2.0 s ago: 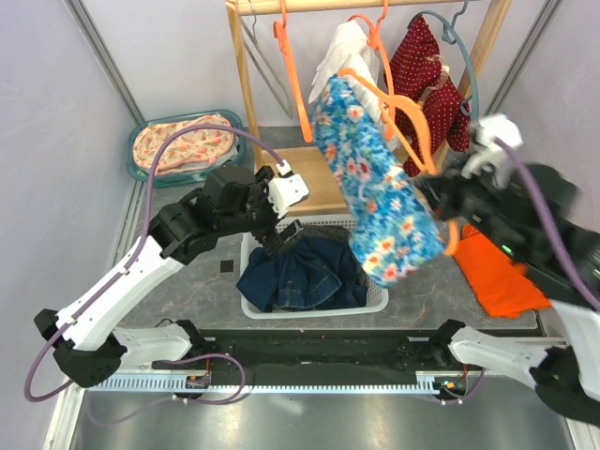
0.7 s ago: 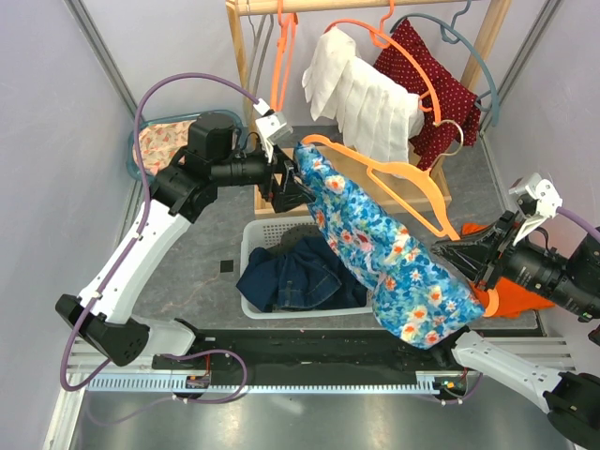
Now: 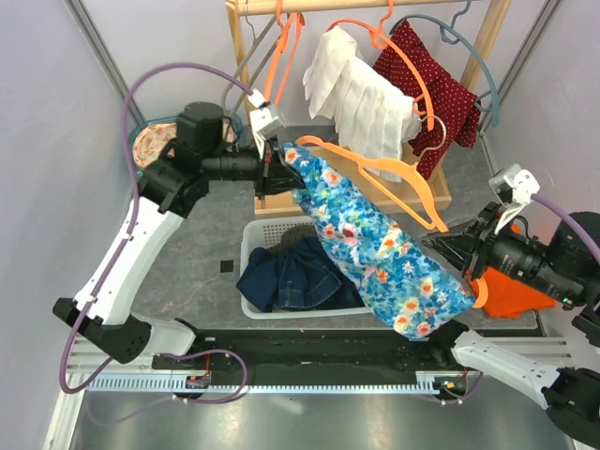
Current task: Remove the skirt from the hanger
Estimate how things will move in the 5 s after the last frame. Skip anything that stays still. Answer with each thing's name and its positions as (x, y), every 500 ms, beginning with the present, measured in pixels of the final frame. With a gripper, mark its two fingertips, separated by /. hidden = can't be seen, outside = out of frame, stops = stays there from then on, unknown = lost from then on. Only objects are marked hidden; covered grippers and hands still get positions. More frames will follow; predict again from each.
blue floral skirt: (375, 246) (283, 236) (285, 230) (313, 247) (321, 263) (317, 258) (313, 256) stops
light orange hanger with metal hook: (399, 202) (399, 202) (400, 187) (393, 148) (371, 108) (358, 90) (344, 76) (333, 72) (318, 73) (316, 73) (327, 77)
thin grey hanger: (251, 62) (251, 62) (251, 62) (251, 62) (251, 62) (251, 62) (251, 62) (253, 63) (257, 64) (264, 64) (265, 59)
robot's left gripper: (308, 183)/(308, 183) (231, 171)/(231, 171) (274, 157)/(274, 157) (302, 202)/(302, 202) (295, 266)/(295, 266) (283, 249)/(288, 271) (274, 235)/(282, 268) (275, 210)/(285, 249) (267, 201)/(278, 244) stops
robot's right gripper: (422, 236)/(422, 236) (414, 226)/(414, 226) (420, 220)/(420, 220) (412, 180)/(413, 180) (385, 137)/(386, 137) (366, 114)/(366, 113) (357, 102)/(357, 101) (343, 93)/(343, 93) (329, 93)/(330, 92) (312, 104)/(335, 97) (395, 61)/(425, 59)

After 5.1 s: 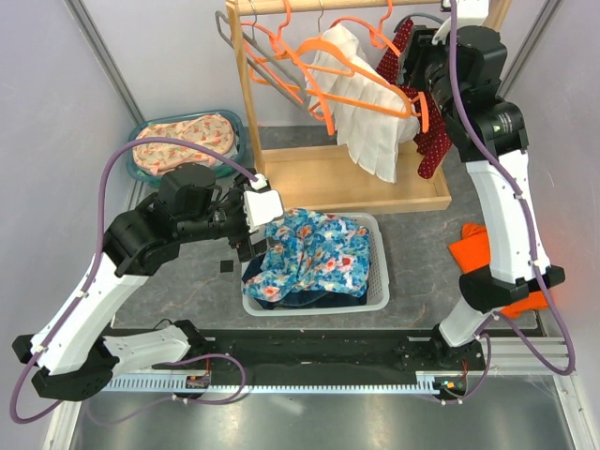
light orange hanger with metal hook: (330, 78) (324, 69) (323, 79) (307, 73) (308, 74) (315, 75) stops
white pleated skirt: (362, 98) (364, 98) (361, 102) (376, 112) (387, 183) (386, 221) (375, 228) (368, 224) (370, 235) (374, 232) (336, 188)
curved orange plastic hanger: (384, 64) (379, 64) (379, 64) (407, 76) (433, 142) (430, 176) (420, 181) (415, 178) (406, 187) (408, 186) (404, 169)
thin grey hanger: (264, 58) (263, 58) (262, 58) (262, 64) (254, 64) (250, 62) (249, 60) (250, 60) stops
robot's left gripper: (269, 199)/(280, 241) (268, 200)/(279, 242) (268, 202)/(279, 244) (269, 203)/(279, 244) (301, 190)/(311, 230) (315, 164)/(329, 203) (326, 186)/(326, 186) (282, 158)/(282, 158) (306, 156)/(319, 200) (320, 180)/(320, 182) (283, 131)/(283, 131)
robot's right gripper: (400, 58)/(430, 57) (391, 71)/(399, 70) (389, 62)/(393, 62) (418, 79)/(423, 79) (456, 174)/(460, 171) (453, 202)/(457, 199) (445, 198)/(449, 195) (435, 186)/(439, 184) (428, 196)/(432, 193) (435, 203)/(438, 199) (438, 184)/(442, 182)

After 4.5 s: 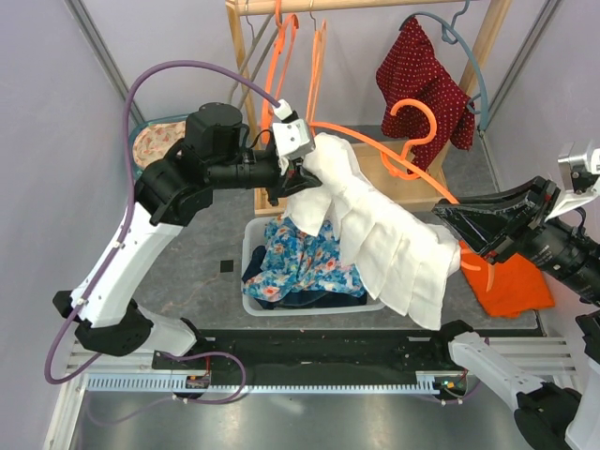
light orange hanger with metal hook: (315, 75) (315, 75) (313, 75) (315, 75) (312, 75) (312, 75) (309, 73) (308, 73) (311, 75) (308, 75) (286, 70)
white pleated skirt: (374, 232) (332, 183) (324, 211) (294, 233) (311, 254) (306, 222) (315, 250) stops
curved orange plastic hanger: (409, 186) (403, 167) (406, 160) (430, 142) (421, 116) (381, 92) (376, 67) (371, 59) (362, 58) (340, 62) (344, 64)
orange plastic hanger: (280, 69) (283, 69) (284, 69) (280, 70) (284, 71) (282, 71) (285, 71) (279, 68) (278, 67) (282, 70) (266, 66)
robot's left gripper: (322, 181)/(322, 181) (273, 130)/(273, 130) (309, 170)/(309, 170) (290, 175)/(290, 175) (331, 192)/(331, 192) (314, 146)/(314, 146) (310, 214)/(310, 214) (289, 269)/(289, 276) (288, 247)/(291, 280) (298, 216)/(301, 256) (291, 211)/(295, 253)
robot's right gripper: (435, 203)/(438, 199) (438, 183)/(442, 181) (443, 172)/(447, 171) (468, 167)/(472, 167) (458, 126)/(462, 125) (384, 100)/(388, 98) (399, 80)/(402, 79) (386, 69)/(390, 67) (377, 58)/(380, 57) (351, 67)/(354, 66) (327, 107)/(357, 90)

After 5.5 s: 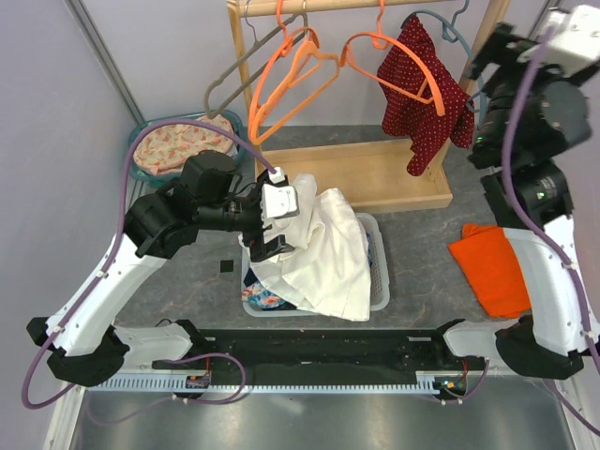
light orange hanger with metal hook: (298, 81) (313, 73) (315, 75) (309, 76) (317, 75) (313, 77) (306, 78) stops
curved orange plastic hanger: (392, 67) (369, 60) (371, 63) (371, 64) (370, 64) (365, 66) (361, 66) (356, 60) (357, 62) (362, 66) (360, 67)
red polka-dot skirt: (425, 90) (420, 87) (421, 105) (414, 101) (416, 109) (416, 110) (418, 105) (416, 103) (415, 101) (404, 88) (409, 166)
blue-grey plastic hanger: (449, 62) (444, 54) (444, 62) (434, 58) (436, 58) (437, 59) (441, 62) (444, 61) (442, 58) (434, 57) (437, 137)
orange plastic hanger: (279, 73) (292, 71) (295, 67) (292, 70) (296, 68) (295, 69) (288, 71) (276, 70) stops
robot's left gripper: (289, 206)/(294, 248) (288, 207)/(293, 249) (288, 208)/(293, 249) (288, 210)/(293, 251) (287, 214)/(292, 254) (285, 217)/(290, 257) (285, 217)/(290, 257) (284, 217)/(289, 258) (285, 217)/(289, 258) (285, 218)/(289, 258) (292, 228)/(298, 264)
robot's right gripper: (487, 37)/(543, 54) (473, 57)/(512, 68) (460, 54)/(494, 64) (449, 51)/(481, 62) (428, 30)/(457, 44) (420, 41)/(452, 53) (435, 56)/(457, 63) (438, 57)/(458, 63) (444, 61)/(446, 62) (435, 49)/(437, 49) (448, 153)/(450, 152)

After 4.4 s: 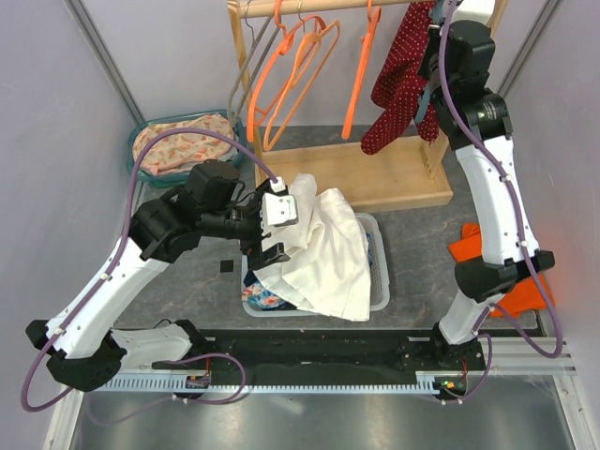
red polka-dot skirt: (403, 80) (408, 157) (374, 239) (369, 238) (371, 226) (325, 192) (204, 262) (292, 222) (312, 234) (305, 264) (306, 259)
blue-grey plastic hanger: (433, 49) (437, 128) (413, 185) (399, 187) (395, 175) (392, 166) (411, 169) (440, 157) (461, 146) (480, 137) (466, 128)
robot's left gripper: (285, 218)/(289, 258) (290, 227)/(298, 263) (306, 197)/(306, 241) (328, 228)/(315, 255) (332, 202)/(335, 225) (313, 174)/(313, 174) (182, 189)/(182, 189) (292, 191)/(292, 191) (293, 227)/(293, 227) (301, 240)/(301, 240) (303, 216)/(303, 216)
robot's right gripper: (435, 47)/(437, 48) (445, 146)/(448, 146) (454, 236)/(455, 234) (435, 226)/(436, 224) (423, 213)/(424, 212) (429, 201)/(431, 200) (436, 193)/(438, 193) (458, 197)/(460, 197) (555, 147)/(558, 148) (485, 153)/(488, 154) (465, 144)/(467, 145)

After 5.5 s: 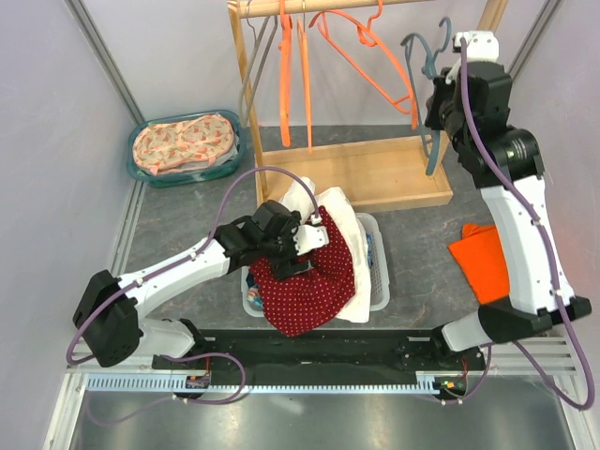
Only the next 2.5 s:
white pleated skirt: (319, 253) (321, 251) (323, 245) stops
red polka-dot skirt: (305, 274) (309, 274) (313, 267) (312, 263) stops
blue-grey plastic hanger: (427, 92) (416, 64) (422, 53) (428, 51) (427, 56) (419, 58)
robot's left gripper: (290, 238)/(297, 269) (293, 236)/(300, 268) (300, 227)/(306, 258) (296, 227)/(301, 259) (299, 195)/(311, 234) (262, 184)/(281, 224)
robot's right gripper: (434, 103)/(436, 103) (424, 75)/(426, 75) (432, 62)/(434, 62) (425, 63)/(427, 63) (413, 80)/(452, 86) (418, 171)/(457, 173)

